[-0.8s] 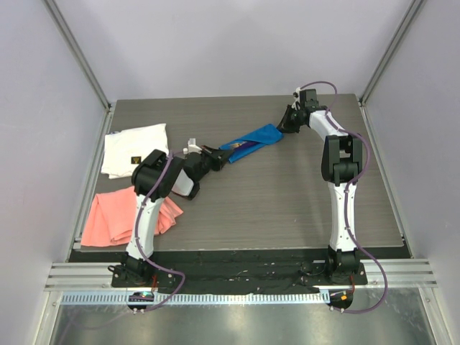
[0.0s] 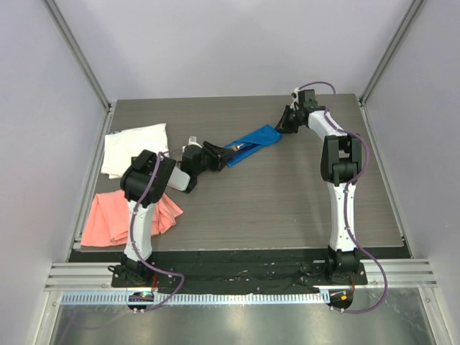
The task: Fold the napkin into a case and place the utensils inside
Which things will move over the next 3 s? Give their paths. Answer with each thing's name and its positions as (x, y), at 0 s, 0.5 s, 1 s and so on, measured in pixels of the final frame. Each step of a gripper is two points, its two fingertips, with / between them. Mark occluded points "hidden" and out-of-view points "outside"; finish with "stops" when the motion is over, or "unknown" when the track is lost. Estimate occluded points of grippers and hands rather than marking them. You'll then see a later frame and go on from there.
robot's left gripper: (231, 157)/(233, 151) (232, 156)/(235, 149) (230, 159)/(234, 153) (224, 163)/(230, 157) (218, 164)/(221, 162) (220, 159)/(225, 158) (241, 185)/(248, 186)
robot's right gripper: (274, 132)/(274, 132) (273, 132)/(273, 132) (273, 132)/(273, 132) (273, 132)/(273, 132) (273, 132)/(273, 133) (280, 122)/(285, 125) (287, 146)/(309, 153)

